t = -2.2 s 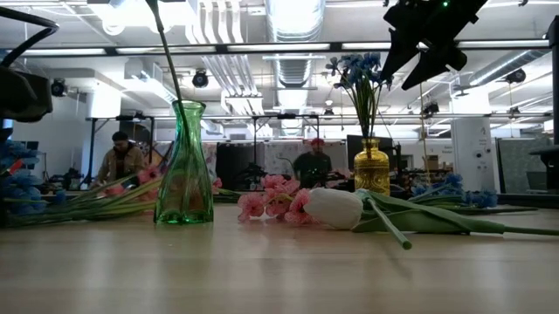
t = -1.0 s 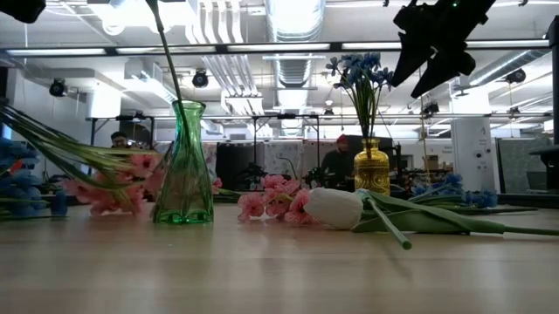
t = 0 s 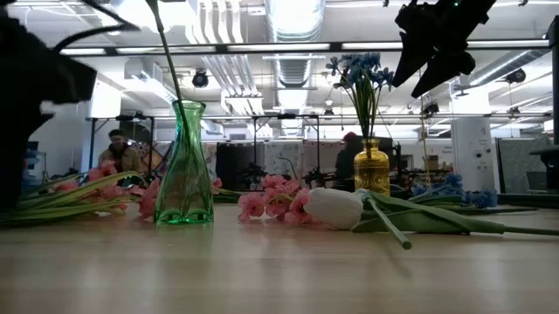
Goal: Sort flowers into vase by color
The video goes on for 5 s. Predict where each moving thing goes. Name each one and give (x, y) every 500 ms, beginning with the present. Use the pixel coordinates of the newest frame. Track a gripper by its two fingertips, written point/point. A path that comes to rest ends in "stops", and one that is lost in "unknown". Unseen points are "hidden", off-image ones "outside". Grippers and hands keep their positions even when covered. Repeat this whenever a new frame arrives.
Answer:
pink flower bunch: (77, 198) (76, 198) (74, 198) (74, 198) (74, 198) (77, 196) (77, 196) (77, 196) (77, 182) (77, 116) (110, 62)
robot's left gripper: outside outside outside outside outside outside outside outside outside outside (74, 52)/(74, 52)

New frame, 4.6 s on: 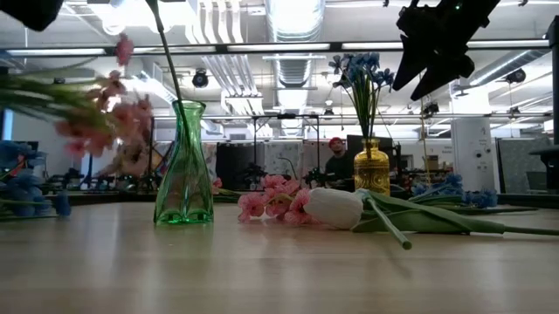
pink flower bunch: (77, 103) (118, 52) (131, 37) (143, 47) (184, 37) (206, 42) (194, 52) (197, 59) (199, 67) (199, 76) (201, 91)
robot's left gripper: outside (86, 52)/(86, 52) (134, 28)/(134, 28) (158, 25)/(158, 25) outside (208, 40)/(208, 40) (192, 55)/(192, 55) (193, 59)/(193, 59) (198, 70)/(198, 70) (194, 84)/(194, 84) (192, 87)/(194, 85)
robot's right gripper: (397, 90)/(413, 99) (399, 94)/(415, 102) (393, 98)/(408, 106) (378, 76)/(385, 87) (379, 67)/(383, 84) (376, 66)/(379, 83) stops

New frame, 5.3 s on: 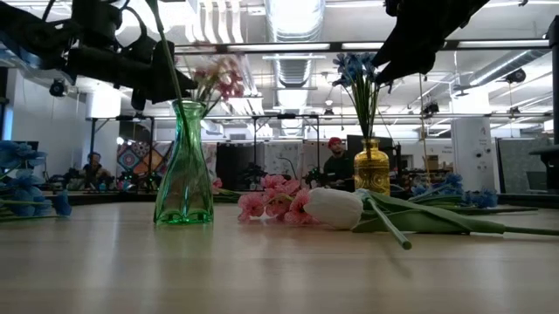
long-stemmed tulip: (173, 77) (173, 77) (173, 77) (173, 77) (173, 77) (173, 77) (175, 77) (175, 77) (180, 77) (197, 77) (206, 80)
robot's left gripper: (190, 94)/(196, 88) (176, 106)/(186, 97) (161, 87)/(172, 74) (121, 90)/(133, 74) (90, 90)/(104, 72) (71, 109)/(81, 96) (60, 121)/(68, 113) (15, 116)/(20, 106) outside outside outside
robot's right gripper: (375, 65)/(377, 82) (375, 65)/(377, 82) (375, 65)/(377, 82) (391, 76)/(397, 97) (425, 71)/(430, 100) (481, 92)/(478, 121) (510, 146)/(482, 162) (479, 146)/(458, 163) (475, 145)/(454, 161) stops

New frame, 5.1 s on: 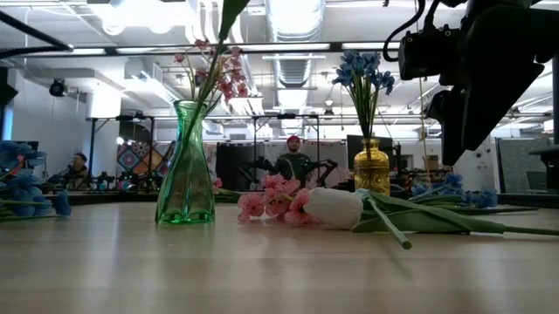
blue flower bunch: (24, 181) (24, 181) (31, 180) (31, 179) (42, 170) (74, 122) (108, 66) (115, 52) (123, 34) (149, 21) (190, 12)
robot's left gripper: outside outside outside outside outside outside (90, 82)/(90, 82) (109, 71)/(109, 71) (135, 15)/(135, 15) outside outside
robot's right gripper: (473, 144)/(453, 161) (471, 143)/(452, 160) (467, 141)/(449, 159) (467, 141)/(449, 159) (464, 139)/(445, 158) (459, 140)/(439, 157) (449, 134)/(430, 153) (443, 134)/(424, 151) (428, 120)/(407, 136) (403, 57)/(390, 80) (376, 14)/(368, 38)

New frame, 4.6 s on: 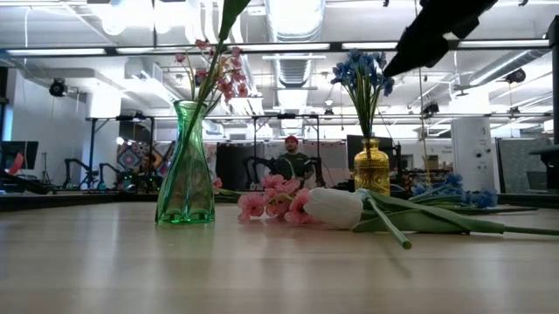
blue flower bunch: (155, 19) (199, 10) (231, 13) (264, 16) (276, 17) (288, 19) (302, 18) (316, 16) (340, 25) (367, 37) (371, 40)
robot's left gripper: outside outside outside outside outside outside outside outside outside (195, 13)/outside (191, 12)/(191, 2)
robot's right gripper: (400, 48)/(387, 73) outside/(358, 18) outside outside outside outside outside outside outside outside outside

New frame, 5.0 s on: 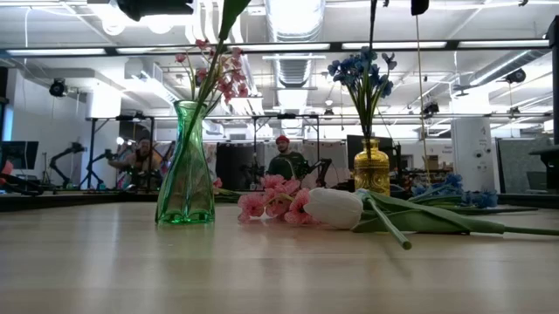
blue flower bunch: (371, 40) (374, 42) (382, 42) (397, 43) (399, 46) (392, 53) (386, 61) (382, 70) (377, 81) (373, 92) (372, 98)
robot's right gripper: outside outside outside (388, 15)/(389, 16) (391, 53)/(392, 54) (381, 59)/(382, 59) (375, 65)/(375, 65) (370, 75)/(370, 75) (365, 80)/(373, 82) (359, 85)/(376, 89) (359, 96)/(382, 98)

